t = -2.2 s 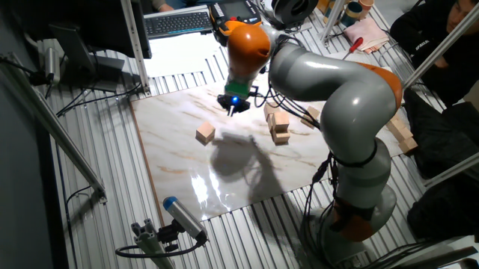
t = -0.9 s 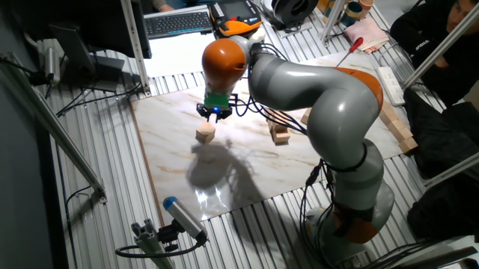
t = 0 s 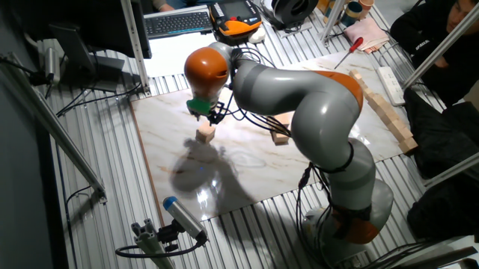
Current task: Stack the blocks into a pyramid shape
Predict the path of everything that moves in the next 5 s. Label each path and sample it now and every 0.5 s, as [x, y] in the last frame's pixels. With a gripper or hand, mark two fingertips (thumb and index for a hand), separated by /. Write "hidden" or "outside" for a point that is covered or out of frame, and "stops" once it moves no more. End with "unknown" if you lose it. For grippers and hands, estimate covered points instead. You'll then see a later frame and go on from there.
wooden cube: [205, 133] [205, 133] [205, 133] [205, 133] [205, 133] [205, 133] [205, 132] [208, 129] [210, 125] [214, 116] [216, 117]
gripper: [200, 118]/[211, 123] [201, 120]/[211, 126] [199, 121]/[211, 130] [200, 122]/[212, 132] [200, 122]/[212, 133] [198, 122]/[213, 134] [200, 125]/[212, 134] [204, 124]/[215, 130] [205, 119]/[217, 123] [208, 111]/[221, 114] [209, 113]/[222, 114]

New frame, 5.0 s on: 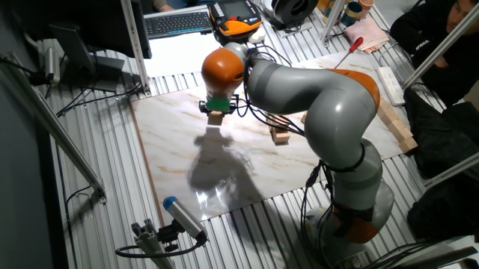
wooden cube: [216, 117] [216, 117] [220, 112] [230, 107] [242, 107] [253, 105] [256, 103] [259, 101] [265, 102] [270, 102] [275, 103]
gripper: [209, 113]/[222, 114] [210, 113]/[223, 114] [213, 109]/[226, 109] [224, 103]/[236, 102] [236, 104]/[248, 103] [247, 103]/[259, 102] [250, 101]/[262, 101] [252, 98]/[265, 98] [263, 94]/[275, 93] [267, 99]/[279, 97] [268, 102]/[280, 100]

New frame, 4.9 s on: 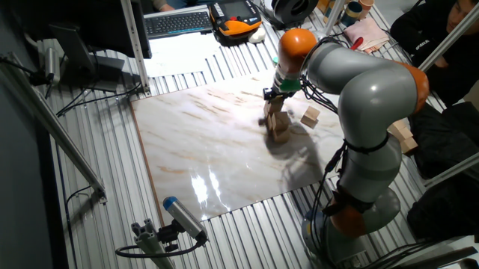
human hand on the right: outside outside outside outside [445, 59]/[448, 65] [448, 40]/[451, 45] [457, 15]/[461, 18] [455, 7]/[458, 11] [443, 10]/[444, 14] [435, 16]/[434, 21] [423, 32]/[417, 40]
gripper: [268, 101]/[280, 100] [268, 104]/[280, 103] [269, 105]/[281, 104] [270, 106]/[281, 105] [269, 107]/[281, 106] [269, 107]/[281, 106] [269, 107]/[281, 106] [268, 107]/[280, 106] [267, 102]/[282, 102] [273, 95]/[285, 96] [282, 92]/[295, 94]

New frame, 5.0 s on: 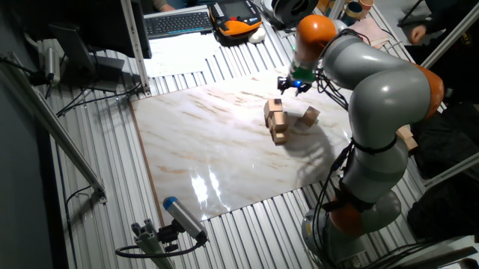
gripper: [282, 92]/[295, 94] [287, 92]/[298, 95] [287, 92]/[298, 95] [295, 93]/[309, 100] [305, 98]/[322, 108] [305, 101]/[320, 111] [301, 103]/[317, 114] [301, 106]/[316, 116] [302, 110]/[312, 116] [304, 109]/[314, 113] [301, 102]/[312, 105]

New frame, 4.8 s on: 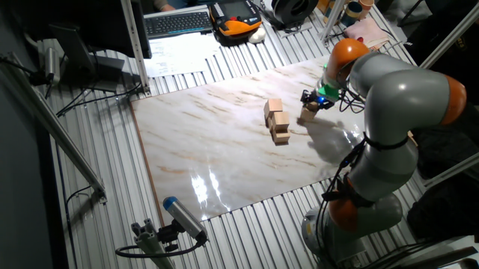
wooden cube: [309, 112] [307, 106] [306, 100] [304, 94] [295, 91] [286, 92] [279, 100] [278, 104] stops
gripper: [303, 105]/[314, 109] [297, 97]/[308, 100] [297, 91]/[309, 92] [297, 92]/[309, 92] [290, 88]/[301, 88] [279, 89]/[291, 89] [268, 97]/[280, 97] [272, 102]/[284, 101] [273, 104]/[285, 103] stops

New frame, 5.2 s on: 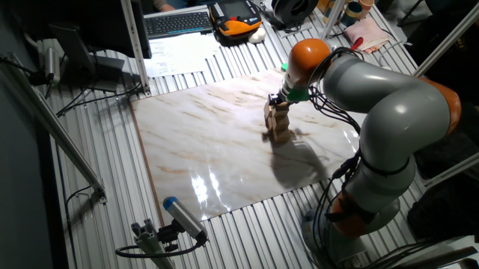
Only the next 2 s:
human hand on the left: [173, 9]/[168, 12] [173, 9]/[168, 12] [176, 7]/[171, 10] [179, 4]/[175, 7] [183, 2]/[179, 5]
gripper: [273, 106]/[285, 105] [271, 105]/[287, 105] [273, 103]/[289, 102] [273, 94]/[288, 93] [273, 87]/[280, 87]

